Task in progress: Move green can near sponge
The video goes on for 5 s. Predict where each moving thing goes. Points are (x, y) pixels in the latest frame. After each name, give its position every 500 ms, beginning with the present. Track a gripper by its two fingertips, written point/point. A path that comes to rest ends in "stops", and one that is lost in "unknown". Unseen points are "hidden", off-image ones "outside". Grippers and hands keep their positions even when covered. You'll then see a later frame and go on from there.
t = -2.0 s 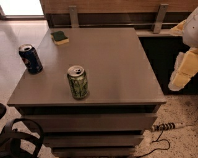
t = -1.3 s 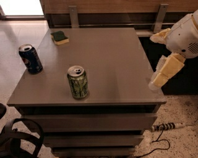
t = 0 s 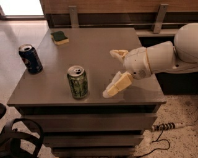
green soda can: (78, 82) (78, 82) (78, 82) (78, 82) (78, 82) (78, 82) (78, 82) (77, 82) (77, 82) (76, 82) (78, 71)
robot gripper: (105, 95)/(111, 52) (98, 96)/(103, 54) (94, 96)/(98, 55) (90, 98)/(94, 56) (87, 100)/(90, 57) (83, 101)/(86, 60) (77, 99)/(80, 64) (75, 94)/(78, 67) (72, 89)/(76, 70) (71, 89)/(75, 70) (74, 76)/(76, 59)

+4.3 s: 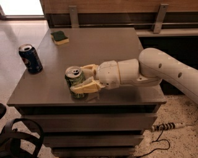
green soda can: (76, 82) (77, 76) (81, 59) (86, 43) (90, 30) (92, 28) (88, 30) (81, 30) (78, 29) (80, 31) (83, 33)
robot gripper: (71, 89)/(75, 70) (73, 83)/(76, 64) (76, 64)/(78, 48) (81, 46)/(78, 34) (85, 32)/(83, 22) (86, 29)/(87, 20) (82, 31)/(83, 23) (76, 31)/(76, 24) (72, 30)/(74, 24) (75, 31)/(77, 25) (78, 33)/(80, 27)

